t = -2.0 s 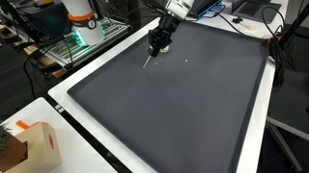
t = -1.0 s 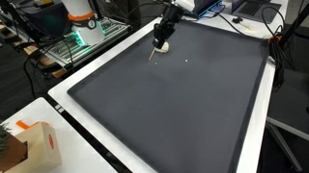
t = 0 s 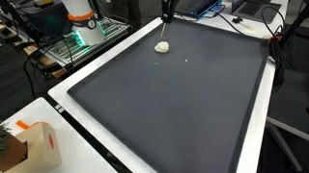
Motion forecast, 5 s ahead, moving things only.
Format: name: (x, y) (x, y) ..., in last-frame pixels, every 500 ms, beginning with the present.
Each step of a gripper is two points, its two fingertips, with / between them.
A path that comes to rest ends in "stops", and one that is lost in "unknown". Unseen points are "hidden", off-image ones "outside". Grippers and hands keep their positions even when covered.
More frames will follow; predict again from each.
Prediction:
wooden stick: (163, 30) (165, 23) (164, 24) (163, 26) (164, 29) (164, 31) (166, 31) (167, 34) (166, 38) (166, 40) (165, 42)
gripper: (165, 23)/(166, 22) (166, 15)/(167, 14) (166, 16)/(167, 15) (164, 20)/(164, 18) (165, 23)/(165, 21) (166, 26)/(166, 24) (167, 25)/(167, 24) (169, 28)/(169, 27) (168, 33)/(168, 31) (167, 35)/(167, 33) (167, 37)/(167, 36)

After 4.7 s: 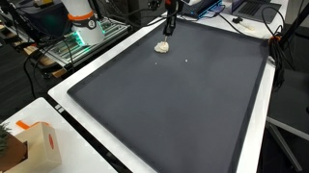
wooden stick: (166, 41) (165, 42) (165, 43) (167, 41) (171, 32) (172, 19) (171, 14) (170, 14) (170, 18) (166, 27) (162, 36)
gripper: (167, 36)/(167, 34) (167, 38)/(167, 37) (167, 40)/(167, 38) (168, 38)/(167, 37) (173, 27)/(173, 25) (175, 12)/(175, 10) (171, 5)/(171, 4) (171, 5)/(171, 4) (173, 10)/(174, 10) (168, 26)/(169, 26) (162, 32)/(164, 32)

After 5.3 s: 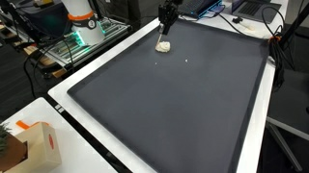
wooden stick: (159, 41) (158, 45) (157, 48) (157, 51) (159, 50) (160, 45) (160, 36) (162, 30) (164, 25) (167, 25) (169, 27)
gripper: (161, 34)/(163, 34) (162, 38)/(163, 39) (161, 41)/(163, 42) (161, 43)/(162, 44) (163, 43)/(164, 44) (164, 39)/(165, 39) (164, 28)/(164, 28) (164, 23)/(165, 22) (167, 20)/(167, 19) (170, 21)/(170, 19) (171, 24)/(171, 22)

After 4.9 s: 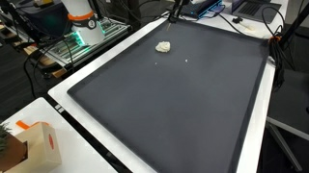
wooden stick: (169, 26) (169, 29) (168, 30) (170, 31) (171, 33) (171, 35) (171, 37) (173, 37) (173, 31) (174, 25) (174, 20)
gripper: (171, 23)/(171, 21) (170, 26)/(170, 24) (168, 27)/(169, 25) (171, 28)/(172, 26) (172, 30)/(173, 28) (171, 33)/(172, 31) (171, 35)/(172, 33) (174, 35)/(174, 33) (177, 28)/(178, 26) (177, 18)/(177, 17) (175, 12)/(175, 11)

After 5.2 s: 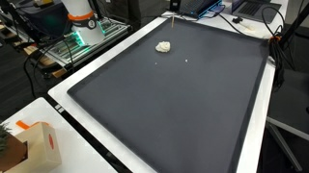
wooden stick: (173, 19) (171, 22) (168, 29) (166, 33) (164, 37) (163, 39) (163, 40) (163, 43) (163, 44) (164, 40) (166, 34)
gripper: (174, 12)/(174, 10) (174, 12)/(174, 11) (169, 22)/(169, 21) (166, 29)/(166, 28) (165, 31)/(165, 30) (164, 33)/(164, 31) (164, 35)/(164, 33) (165, 38)/(165, 37) (165, 39)/(165, 38) (165, 38)/(165, 37) (167, 28)/(167, 27)

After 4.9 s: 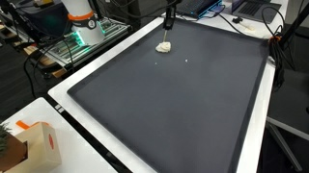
wooden stick: (166, 36) (167, 25) (169, 17) (170, 19) (169, 36) (163, 45) (160, 49) (160, 52) (159, 55) stops
gripper: (167, 30)/(167, 29) (169, 17)/(168, 15) (170, 10)/(170, 9) (171, 9)/(171, 8) (172, 28)/(172, 28) (165, 38)/(165, 38) (163, 42)/(164, 42) (164, 45)/(164, 46) (163, 48)/(163, 48) stops

